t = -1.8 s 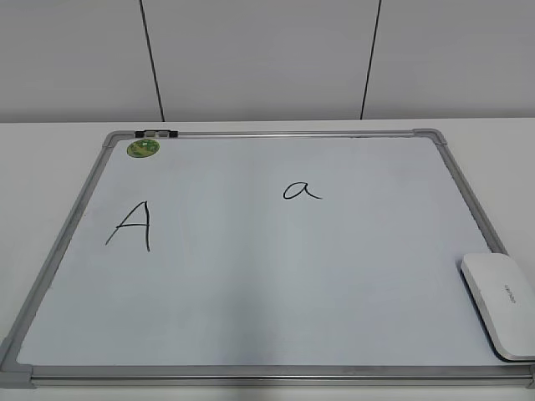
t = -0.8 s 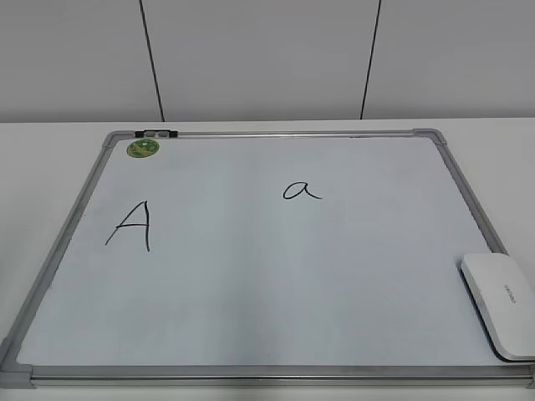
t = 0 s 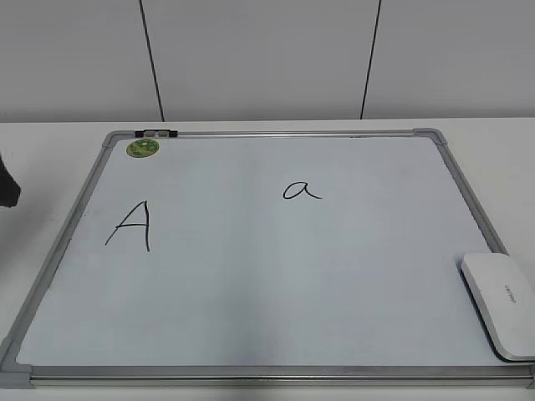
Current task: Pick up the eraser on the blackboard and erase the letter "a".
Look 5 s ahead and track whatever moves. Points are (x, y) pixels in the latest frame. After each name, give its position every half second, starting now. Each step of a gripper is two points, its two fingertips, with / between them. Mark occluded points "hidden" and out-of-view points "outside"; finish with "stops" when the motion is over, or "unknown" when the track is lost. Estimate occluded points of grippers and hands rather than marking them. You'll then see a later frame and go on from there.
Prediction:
robot's left gripper: outside/(47, 170) (34, 176)/(79, 178) (58, 189)/(97, 191) (63, 202)/(101, 200) (69, 195)/(102, 191) (86, 195)/(106, 192) (89, 206)/(106, 203) (91, 205)/(105, 203) (91, 206)/(103, 204) (96, 208)/(100, 207) (96, 209)/(99, 208)

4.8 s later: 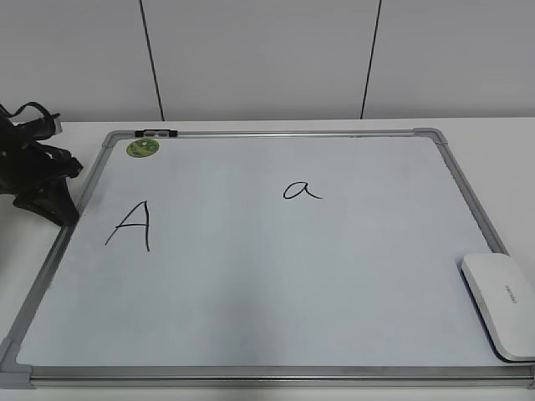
white board eraser: (506, 306) (506, 306) (506, 306) (506, 306) (506, 306) (506, 306) (506, 306) (507, 303) (508, 271) (470, 209) (385, 157)
robot's right gripper: outside outside outside outside (518, 294)/outside (493, 304)/outside (480, 317)/(533, 314) (481, 315)/(526, 314) (487, 290)/(532, 289) (463, 186)/(506, 189) (363, 160)/(399, 154)

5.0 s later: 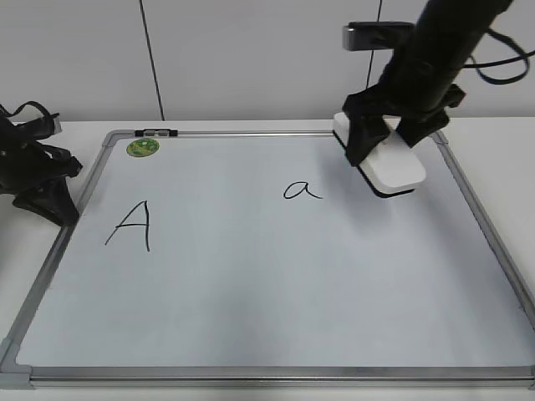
white board eraser: (379, 153) (337, 162) (338, 187) (335, 187) (287, 204) (280, 206) (310, 192) (364, 190) (424, 193) (463, 197) (463, 204)
robot's right gripper: (354, 161)/(388, 154) (313, 166)/(342, 158) (317, 194)/(345, 184) (313, 196)/(340, 186) (265, 215)/(291, 199) (264, 213)/(290, 195) (293, 200)/(319, 185) (318, 182)/(346, 170) (348, 144)/(381, 133) (449, 217)/(490, 213) (456, 213)/(497, 213)

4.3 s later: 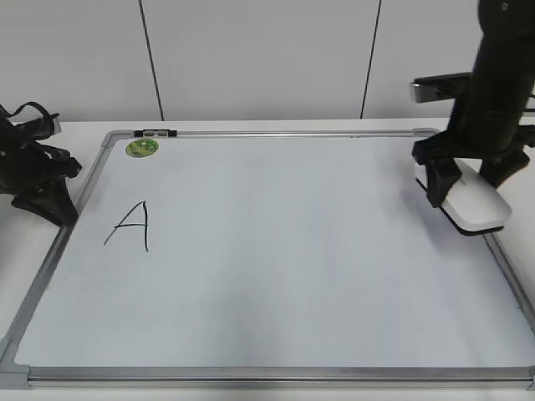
white board eraser: (462, 195) (463, 202) (464, 209) stops
robot's left gripper: (95, 209)/(99, 208) (95, 209)/(99, 208) (95, 209)/(99, 208) (95, 209)/(99, 208) (94, 209)/(99, 208) (78, 136)/(106, 132) outside outside outside stops
robot's right gripper: (431, 202)/(471, 195) (453, 214)/(494, 213) (444, 216)/(484, 217) (438, 218)/(477, 219) (443, 195)/(490, 194) (450, 131)/(496, 128) (504, 46)/outside outside outside stops

